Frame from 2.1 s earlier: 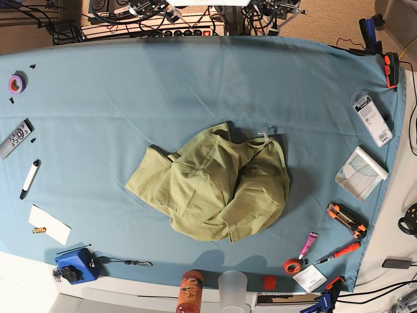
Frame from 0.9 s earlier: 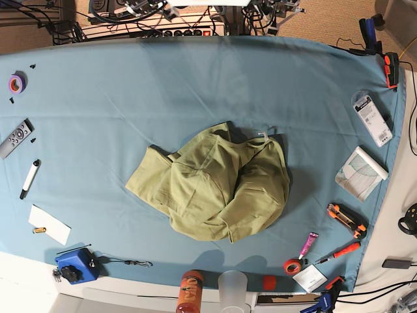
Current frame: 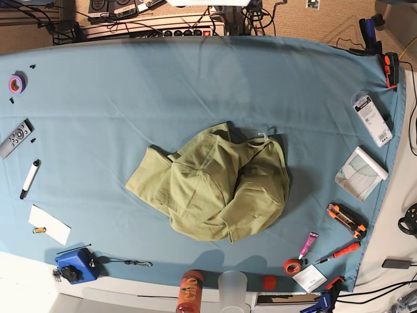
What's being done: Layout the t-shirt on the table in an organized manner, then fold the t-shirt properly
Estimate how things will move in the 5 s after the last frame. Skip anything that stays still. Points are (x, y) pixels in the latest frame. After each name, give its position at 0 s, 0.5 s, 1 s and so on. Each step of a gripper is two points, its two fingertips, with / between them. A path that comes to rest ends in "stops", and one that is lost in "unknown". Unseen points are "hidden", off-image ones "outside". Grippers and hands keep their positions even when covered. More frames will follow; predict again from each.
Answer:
robot's left gripper: outside outside (334, 1)/(334, 1) (346, 26)/(345, 25) (359, 83)/(344, 82) (311, 122)/(292, 116) (282, 148)/(269, 136) (270, 154)/(260, 140) (264, 157)/(256, 145) (270, 152)/(269, 151) (258, 161)/(257, 160)
robot's right gripper: outside outside (116, 0)/(116, 0) (119, 33)/(118, 33) (104, 58)/(102, 59) (101, 77)/(86, 84) (104, 92)/(90, 98) (102, 102)/(89, 108) (102, 102)/(89, 108) (103, 102)/(89, 109) (108, 107)/(94, 113)

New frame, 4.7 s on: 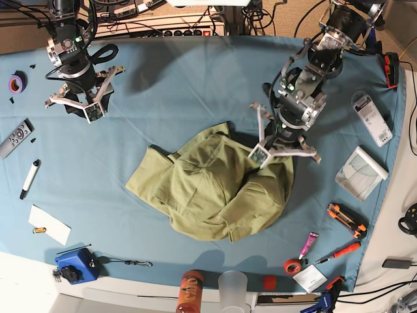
olive green t-shirt: (216, 185) (212, 182) (214, 181) (223, 185) (226, 186) (227, 189) (228, 190) (230, 190) (233, 191) (220, 192) (206, 193)
robot's left gripper: (274, 160)/(272, 159) (267, 151)/(266, 150) (277, 156)/(275, 155) (306, 169)/(305, 168) (331, 190)/(329, 190) (339, 224)/(338, 224) (351, 232)/(334, 230) (352, 232)/(334, 230) (337, 187)/(319, 183) (330, 172)/(312, 168) (277, 202)/(263, 189)
robot's right gripper: (103, 104)/(89, 110) (126, 104)/(113, 113) (161, 139)/(149, 149) (196, 166)/(185, 175) (178, 174)/(166, 181) (139, 148)/(128, 150) (148, 144)/(137, 146) (161, 152)/(150, 154) (148, 181)/(147, 181) (82, 227)/(81, 227) (74, 217)/(73, 217)

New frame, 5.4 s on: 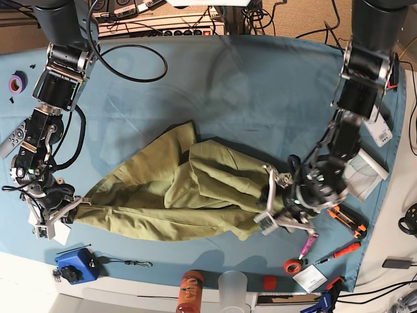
olive green t-shirt: (195, 194) (194, 194) (203, 190) (214, 184) (226, 179) (215, 139) (208, 135) (207, 138) (215, 130) (224, 121) (223, 118)
robot's left gripper: (268, 225)/(257, 210) (258, 217)/(250, 201) (271, 215)/(270, 215) (299, 219)/(298, 218) (330, 182)/(329, 182) (364, 141)/(362, 141) (367, 153)/(366, 152) (348, 164)/(347, 164) (355, 132)/(354, 131) (351, 112)/(344, 109) (393, 121)/(374, 119)
robot's right gripper: (74, 215)/(73, 215) (75, 213)/(74, 213) (75, 212)/(74, 212) (83, 216)/(82, 216) (67, 199)/(66, 199) (9, 158)/(8, 158) (18, 161)/(17, 161) (42, 185)/(41, 185) (38, 150)/(38, 150) (37, 106)/(33, 107) (44, 102)/(33, 103)

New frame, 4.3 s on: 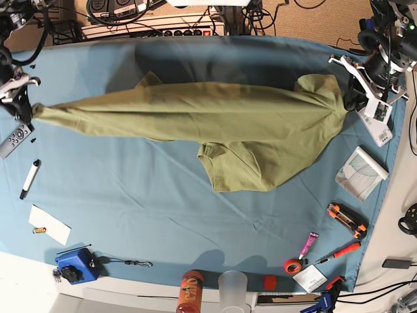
olive green t-shirt: (225, 123) (224, 119) (222, 116) (222, 114) (222, 114) (224, 115) (230, 127) (244, 155) (251, 170) stops
robot's left gripper: (347, 112)/(346, 111) (372, 113)/(354, 108) (353, 170)/(334, 161) (277, 192)/(265, 179) (262, 201)/(252, 190) (262, 192)/(256, 186) (267, 214)/(266, 213) (316, 278)/(314, 278) (330, 250)/(319, 246) (347, 264)/(335, 264) (399, 220)/(391, 221)
robot's right gripper: (33, 116)/(32, 116) (43, 100)/(32, 101) (44, 102)/(33, 103) (44, 102)/(33, 103) (44, 102)/(33, 103) (43, 101)/(33, 103) (43, 101)/(32, 103) (43, 101)/(33, 103) (39, 116)/(28, 117) (72, 144)/(59, 148) (99, 166)/(87, 170)

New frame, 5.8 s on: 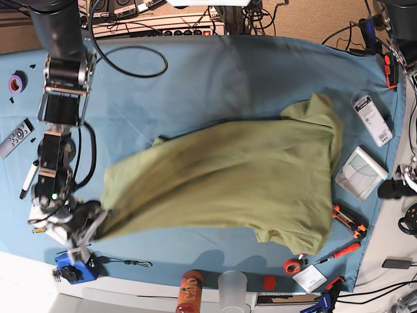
olive green t-shirt: (240, 177) (235, 180) (232, 181) (232, 181) (232, 181) (232, 181) (234, 182) stops
robot's left gripper: (389, 202)/(382, 202) (363, 170)/(357, 169) (334, 144)/(325, 139) (333, 103)/(323, 97) stops
robot's right gripper: (98, 227)/(97, 227) (100, 230)/(95, 231) (93, 253)/(82, 255) (106, 162)/(96, 164) (132, 142)/(122, 144) (159, 137)/(149, 143) (158, 159)/(157, 160) (147, 207)/(147, 207) (164, 192)/(155, 198) (160, 159)/(150, 167) (144, 153)/(134, 160)

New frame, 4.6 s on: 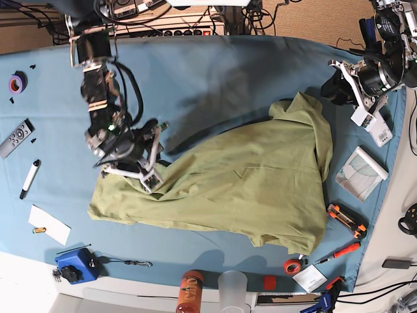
robot's left gripper: (333, 105)/(323, 99) (333, 105)/(323, 99) (332, 107)/(323, 101) (333, 115)/(318, 107) (317, 114)/(303, 107) (319, 111)/(304, 104) (319, 116)/(305, 109) stops
robot's right gripper: (155, 152)/(144, 160) (146, 154)/(136, 161) (163, 159)/(153, 165) (165, 165)/(164, 165) (165, 190)/(164, 190) (167, 148)/(156, 157) (158, 152)/(149, 164) (155, 157)/(147, 167) (168, 158)/(160, 169) (161, 177)/(161, 177) (163, 173)/(162, 173)

